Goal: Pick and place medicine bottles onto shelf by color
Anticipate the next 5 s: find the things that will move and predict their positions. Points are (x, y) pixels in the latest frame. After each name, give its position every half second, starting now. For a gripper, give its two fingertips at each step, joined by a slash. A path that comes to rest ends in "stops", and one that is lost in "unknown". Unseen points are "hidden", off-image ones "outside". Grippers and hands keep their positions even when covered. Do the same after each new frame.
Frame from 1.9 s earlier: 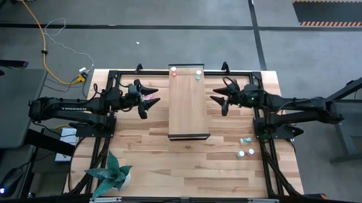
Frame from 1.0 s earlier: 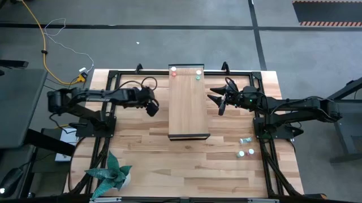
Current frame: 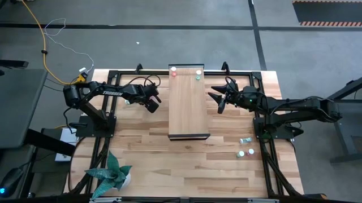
pink medicine bottle: (150, 98) (150, 98) hidden hidden (168, 100) (181, 101) (186, 103) stops
robot's left gripper: (145, 99)/(149, 103) (146, 100)/(148, 101) (145, 98)/(148, 100) (147, 94)/(150, 96) (162, 97)/(163, 101) (182, 99)/(183, 103) (184, 100)/(184, 104) (186, 103)/(186, 107) (187, 103)/(187, 106) (187, 102)/(187, 107) (186, 99)/(186, 108)
robot's right gripper: (208, 93)/(211, 88) (208, 93)/(211, 88) (208, 93)/(211, 88) (208, 93)/(211, 88) (204, 101)/(205, 95) (193, 105)/(193, 98) (192, 106)/(192, 99) (192, 108)/(192, 101) stops

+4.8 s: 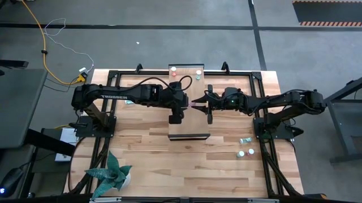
pink medicine bottle: (189, 104) (188, 103) (188, 101) (183, 95) (177, 93) (173, 93) (172, 90) (171, 88) (171, 86) (170, 82) (169, 78)
robot's left gripper: (187, 101)/(187, 108) (181, 93)/(182, 103) (177, 94)/(179, 103) (176, 95)/(177, 104) (173, 88)/(173, 98) (172, 87)/(172, 97) (169, 84)/(169, 93) (169, 84)/(169, 88) (170, 83)/(170, 87) (171, 79)/(172, 83) (171, 76)/(173, 79)
robot's right gripper: (192, 106)/(192, 103) (193, 104)/(194, 101) (192, 103)/(192, 100) (185, 98)/(186, 94) (179, 96)/(180, 92) (176, 96)/(176, 92) (175, 92)/(176, 88) (175, 91)/(175, 87) (174, 91)/(175, 86) (175, 89)/(177, 82) (194, 93)/(196, 87)

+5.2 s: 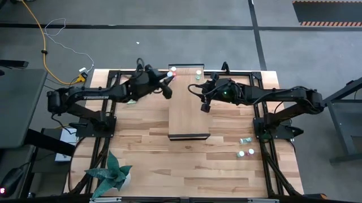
robot's left gripper: (171, 72)/(174, 75) (175, 73)/(177, 75) (176, 76)/(178, 79) (175, 76)/(178, 79) (172, 73)/(178, 80) (164, 86)/(168, 96) (156, 97)/(157, 108) stops
robot's right gripper: (194, 93)/(196, 87) (194, 93)/(196, 87) (194, 93)/(196, 87) (194, 93)/(196, 87) (194, 94)/(196, 88) (198, 98)/(200, 92) (199, 105)/(200, 99) (225, 123)/(228, 118) (239, 146)/(243, 143) (241, 153)/(246, 150) (241, 153)/(245, 151)

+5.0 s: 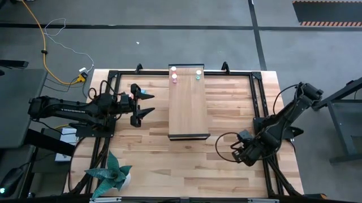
robot's right gripper: (241, 153)/(245, 151) (241, 153)/(245, 151) (240, 155)/(244, 152) (240, 155)/(244, 152) (243, 149)/(248, 146) (245, 150)/(249, 146) (243, 154)/(253, 146) (246, 157)/(256, 150) (247, 154)/(257, 148) (246, 155)/(255, 148) (248, 153)/(253, 149)

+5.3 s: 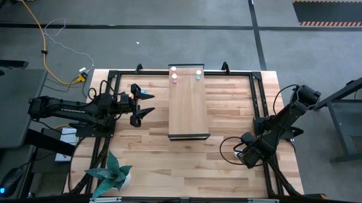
robot's right gripper: (249, 152)/(253, 149) (247, 152)/(250, 150) (230, 137)/(232, 133) (213, 90)/(215, 87) (203, 82)/(205, 78) (200, 84)/(202, 80) (201, 86)/(202, 82) (199, 86)/(200, 82) (197, 87)/(199, 81) (200, 80)/(202, 73) (206, 78)/(209, 70)

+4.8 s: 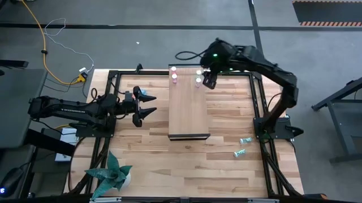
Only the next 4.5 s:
robot's left gripper: (156, 98)/(157, 108) (157, 100)/(157, 110) (156, 97)/(158, 106) (136, 97)/(143, 102) (124, 102)/(129, 108) (127, 99)/(131, 105) (127, 100)/(130, 106) (126, 99)/(129, 105) (124, 99)/(127, 107) (127, 102)/(128, 106)
robot's right gripper: (204, 75)/(207, 68) (215, 90)/(218, 83) (213, 95)/(215, 88) stops

